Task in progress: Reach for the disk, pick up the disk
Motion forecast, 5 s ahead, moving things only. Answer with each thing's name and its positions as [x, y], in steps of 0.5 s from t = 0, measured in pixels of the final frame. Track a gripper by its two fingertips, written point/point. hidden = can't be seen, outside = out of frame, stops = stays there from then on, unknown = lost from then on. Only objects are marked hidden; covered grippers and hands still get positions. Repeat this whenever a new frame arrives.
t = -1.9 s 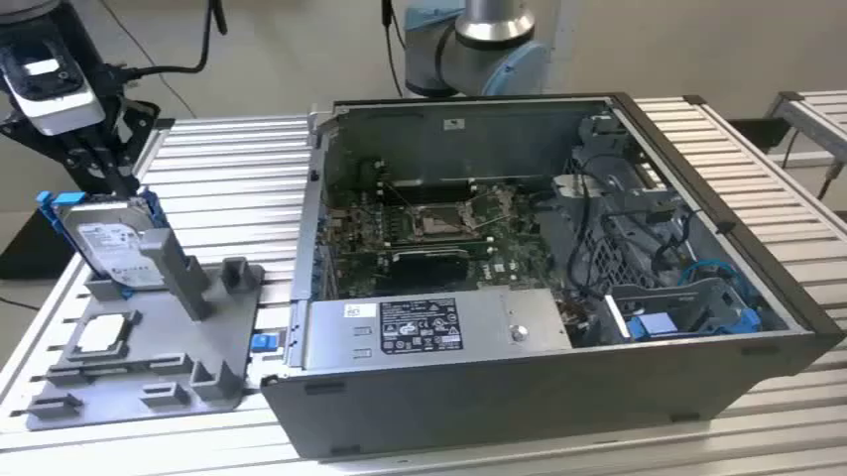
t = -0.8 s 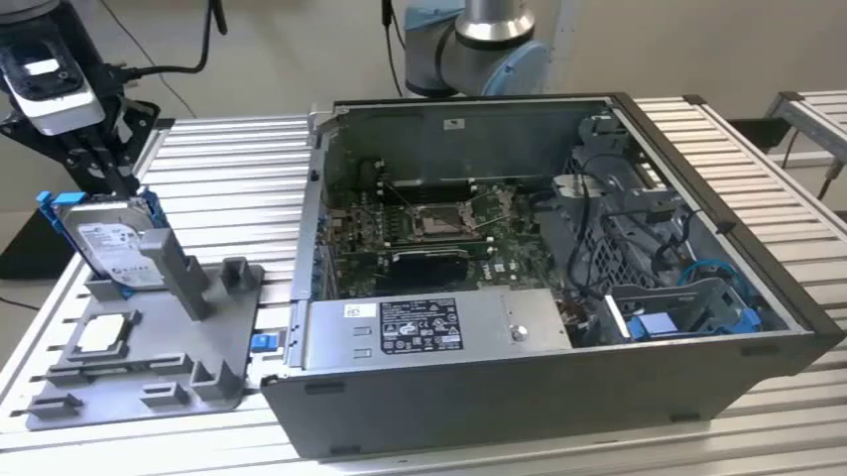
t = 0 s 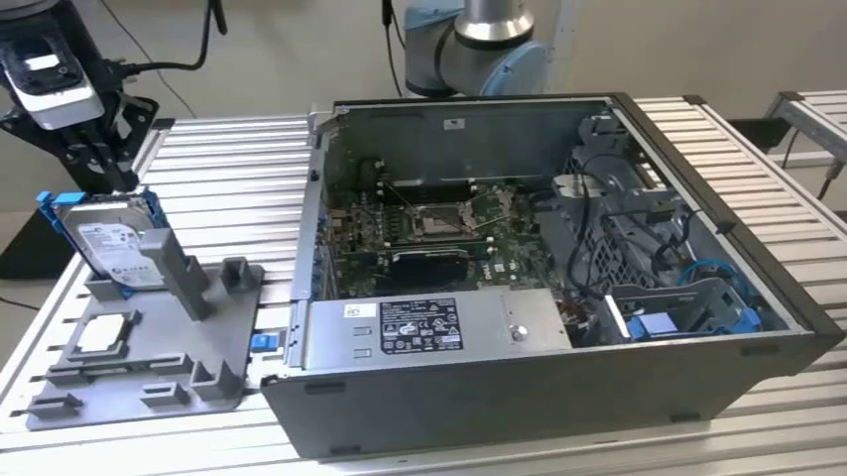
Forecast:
gripper: [126, 192]/[126, 192] [113, 185]/[113, 185] [93, 183]/[93, 183] [71, 186]/[71, 186] [61, 195]/[61, 195] [58, 197]/[58, 197] stops

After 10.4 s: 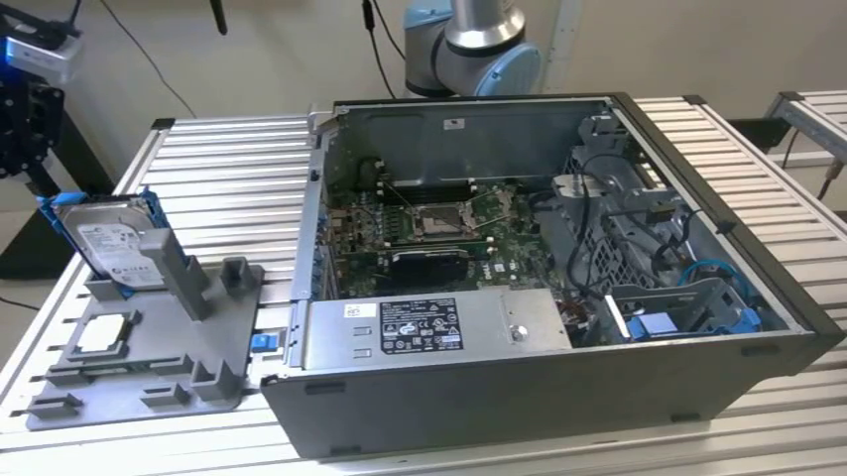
gripper: [45, 201]/[45, 201] [45, 201]/[45, 201] [46, 201]/[46, 201] [49, 201]/[49, 201] [54, 195]/[54, 195] [56, 192]/[56, 192] [73, 158]/[19, 210] stops

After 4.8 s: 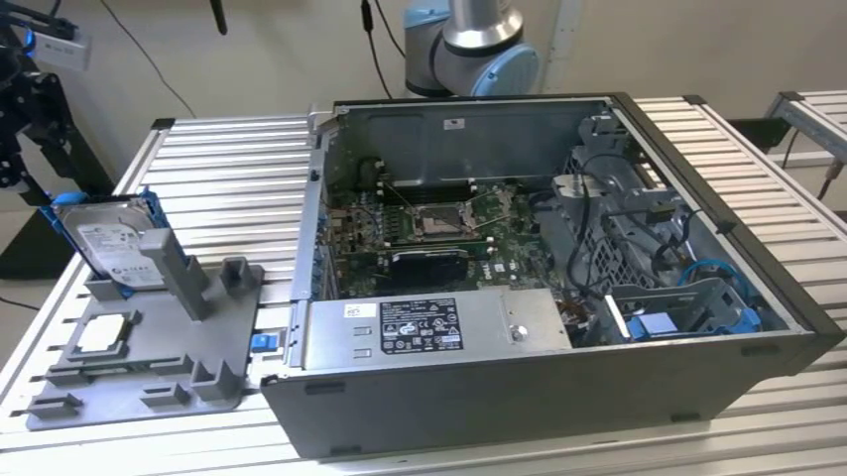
gripper: [73, 164]/[19, 217] [72, 164]/[19, 217] [72, 164]/[18, 217] [74, 167]/[21, 220] [78, 173]/[27, 226] [87, 178]/[39, 231] [98, 184]/[52, 237] [102, 190]/[58, 243] [103, 196]/[64, 249] [107, 201]/[71, 254] [109, 203]/[74, 256]

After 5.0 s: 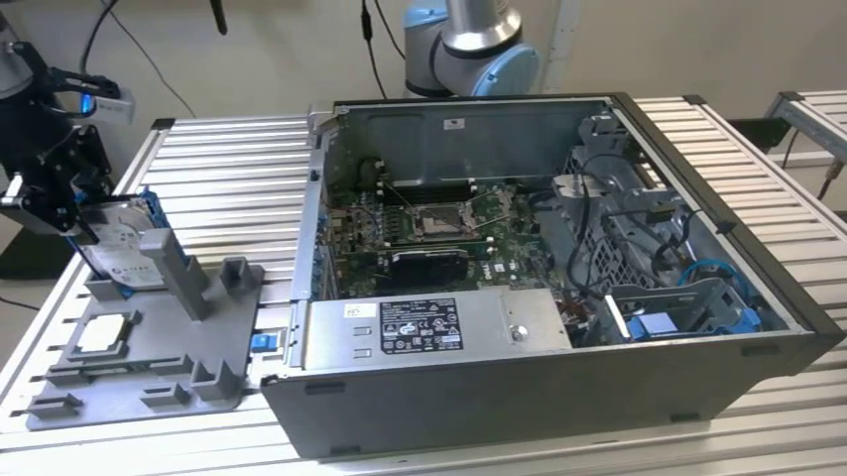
gripper: [109, 203]/[74, 256] [110, 204]/[75, 256] [111, 206]/[77, 259] [112, 206]/[78, 260] [112, 208]/[79, 261] [112, 209]/[79, 262] [113, 209]/[82, 263] [115, 210]/[83, 264] [106, 243]/[106, 243] stops

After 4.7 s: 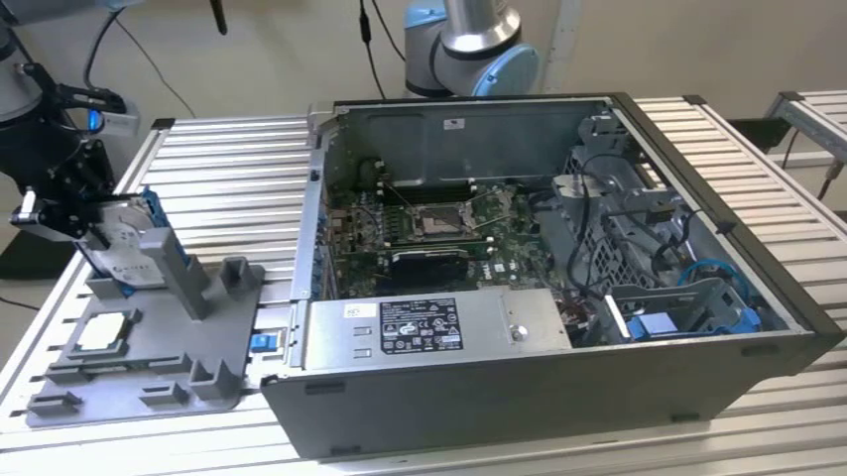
hard disk in blue caddy: [115, 241] [117, 240] [118, 239] [118, 239] [118, 239] [117, 239] [117, 237] [114, 233] [110, 227] [106, 222] [103, 218]
gripper: [106, 243]/[106, 243] [106, 243]/[106, 243] [106, 243]/[106, 243] [106, 244]/[106, 244] [106, 244]/[106, 244] [106, 244]/[106, 244] [105, 243]/[105, 243] [102, 239]/[102, 239] [99, 235]/[99, 235] [95, 229]/[95, 229] [91, 224]/[91, 224]

